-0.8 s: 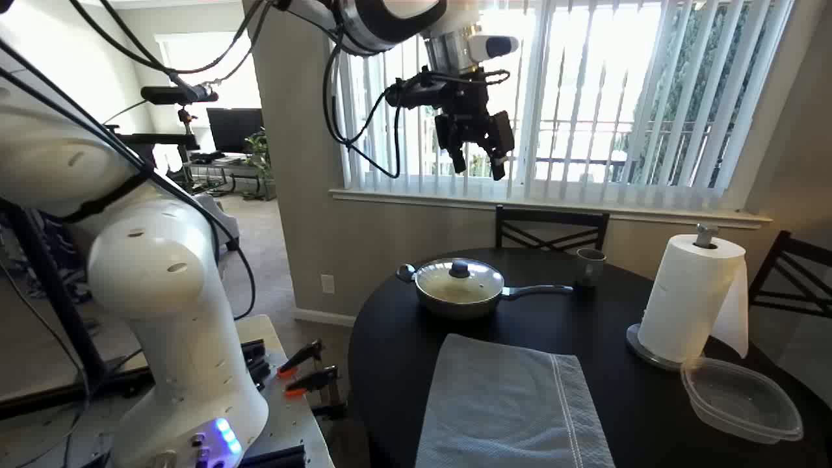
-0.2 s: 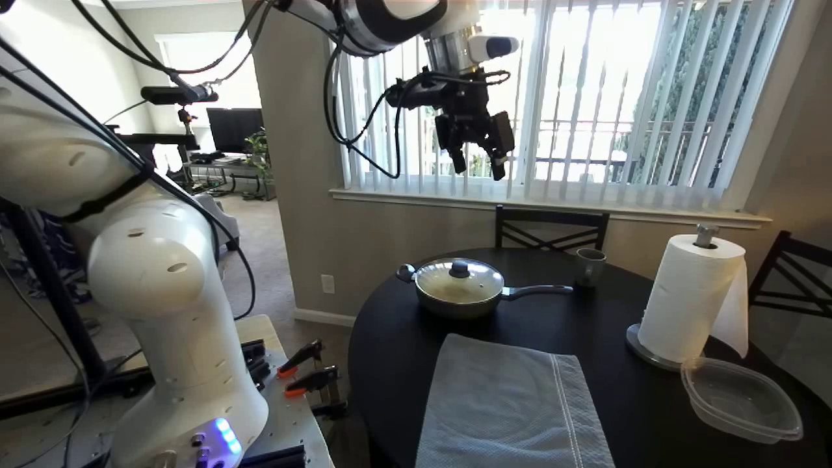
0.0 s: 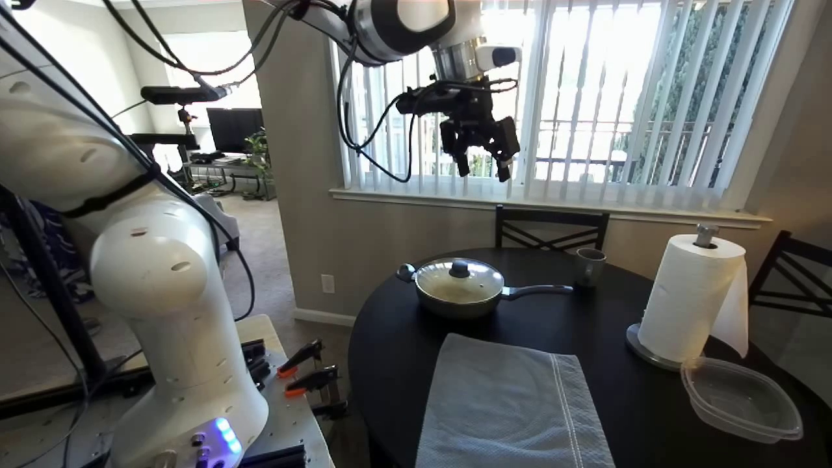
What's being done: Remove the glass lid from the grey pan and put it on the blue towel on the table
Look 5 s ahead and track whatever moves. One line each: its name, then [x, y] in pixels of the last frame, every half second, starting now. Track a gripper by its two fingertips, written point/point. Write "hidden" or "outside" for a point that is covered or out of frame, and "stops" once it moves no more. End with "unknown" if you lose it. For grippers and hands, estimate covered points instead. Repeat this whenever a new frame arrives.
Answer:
black robot gripper: [464, 175]/[504, 181] [467, 210]/[506, 210] [451, 233]/[486, 233] [457, 246]/[491, 246] [455, 252]/[488, 253] [452, 258]/[484, 259] [446, 263]/[478, 264] [443, 266]/[476, 269] [446, 268]/[477, 271] stops

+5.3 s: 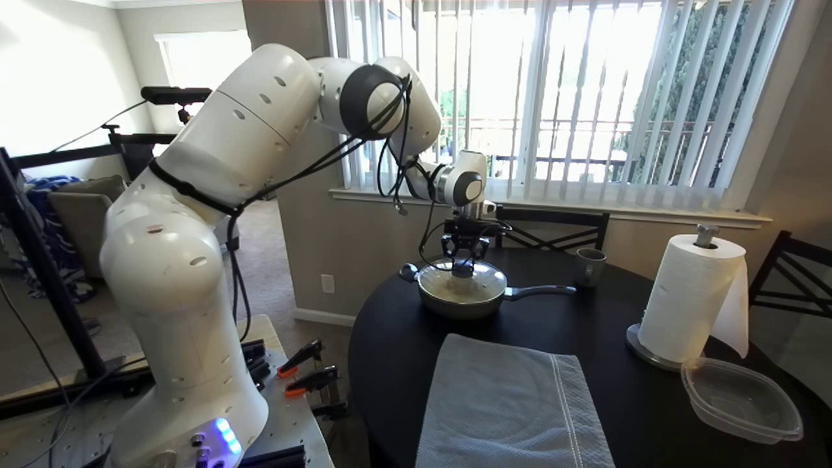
glass lid: [462, 279] [454, 276] [447, 273] [447, 290] [449, 310] [450, 329] [456, 343] [468, 364] [477, 376] [478, 388] [478, 389]
black robot gripper: [452, 269]/[473, 270] [445, 265]/[466, 266] [438, 261]/[459, 261] [438, 278]/[458, 280] [440, 298]/[459, 303] [443, 316]/[459, 323] [450, 327]/[464, 337] [463, 346]/[476, 358] [472, 358]/[484, 371] [472, 362]/[487, 383] [468, 330]/[489, 352]

